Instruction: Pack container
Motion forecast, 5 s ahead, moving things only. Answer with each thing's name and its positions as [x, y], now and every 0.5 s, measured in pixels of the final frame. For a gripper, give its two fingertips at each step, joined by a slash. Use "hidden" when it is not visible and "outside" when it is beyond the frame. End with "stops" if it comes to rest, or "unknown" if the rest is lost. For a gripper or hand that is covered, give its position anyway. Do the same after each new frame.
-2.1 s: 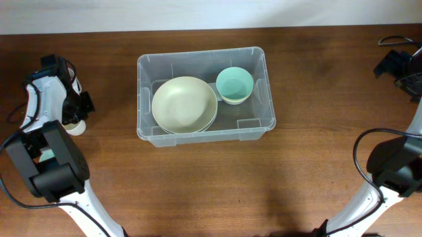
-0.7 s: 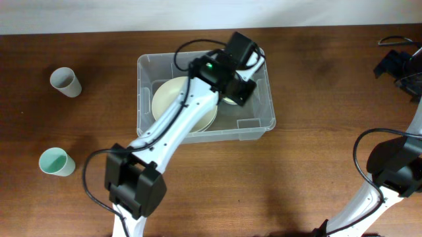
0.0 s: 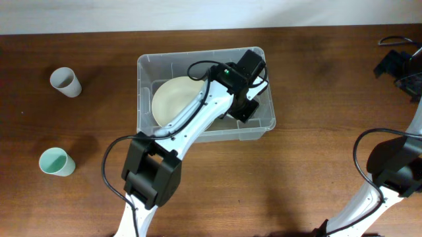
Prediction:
robot's left gripper: [242, 112]/[242, 112] [239, 118]/[240, 119] [237, 118]/[241, 122] [237, 97]/[250, 107] [151, 46]/[187, 54] [44, 69]/[79, 51] [32, 79]/[61, 59] [44, 85]/[70, 67] [48, 93]/[70, 73] [53, 99]/[74, 79] [56, 99]/[74, 82]

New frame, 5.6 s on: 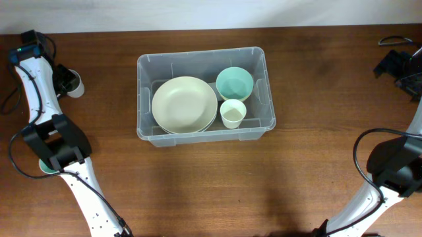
grey cup: [71, 84] [90, 51] [174, 44] [236, 83] [232, 97] [233, 106] [233, 111] stops
robot's left gripper: [67, 93]/[68, 93] [59, 55]/[59, 54] [197, 45]/[198, 45] [226, 87]/[227, 87] [222, 98]/[223, 99] [221, 99]/[224, 100] [197, 89]/[222, 96] [87, 75]/[129, 66] [47, 161]/[75, 129] [34, 188]/[46, 151] [45, 194]/[54, 160]

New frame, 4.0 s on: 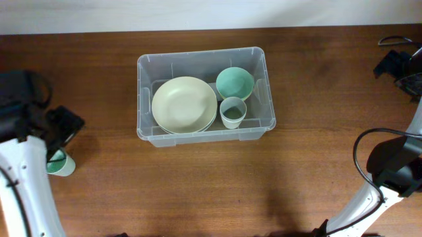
mint green cup: [57, 162] [57, 162] [57, 162] [57, 162] [60, 162] [44, 112] [109, 79] [235, 79] [234, 92] [234, 102] [233, 108]
robot's left gripper: [47, 161]/[75, 129] [34, 188]/[46, 151] [45, 194]/[54, 160] [53, 192]/[60, 165] [58, 178]/[58, 178] [36, 135]/[36, 135] [131, 31]/[132, 31] [224, 76]/[225, 77] [218, 99]/[219, 99] [210, 99]/[227, 102] [151, 90]/[186, 90]

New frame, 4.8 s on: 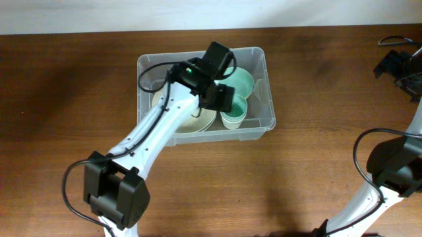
robot's left gripper: [191, 97]/[224, 102] [82, 94]/[124, 81] [77, 117]/[121, 103] [77, 112]/[121, 99] [97, 112]/[138, 111] [101, 139]/[141, 143] [102, 143]/[141, 144] [105, 151]/[142, 150] stops

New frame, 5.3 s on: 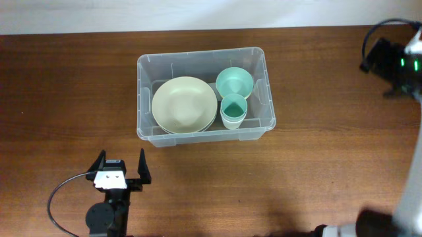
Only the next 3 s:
robot's right gripper: [369, 62]/[406, 83] [324, 116]/[364, 123] [303, 140]/[341, 139] [299, 142]/[337, 139] [296, 142]/[332, 139] [293, 146]/[328, 142] [293, 146]/[328, 142]

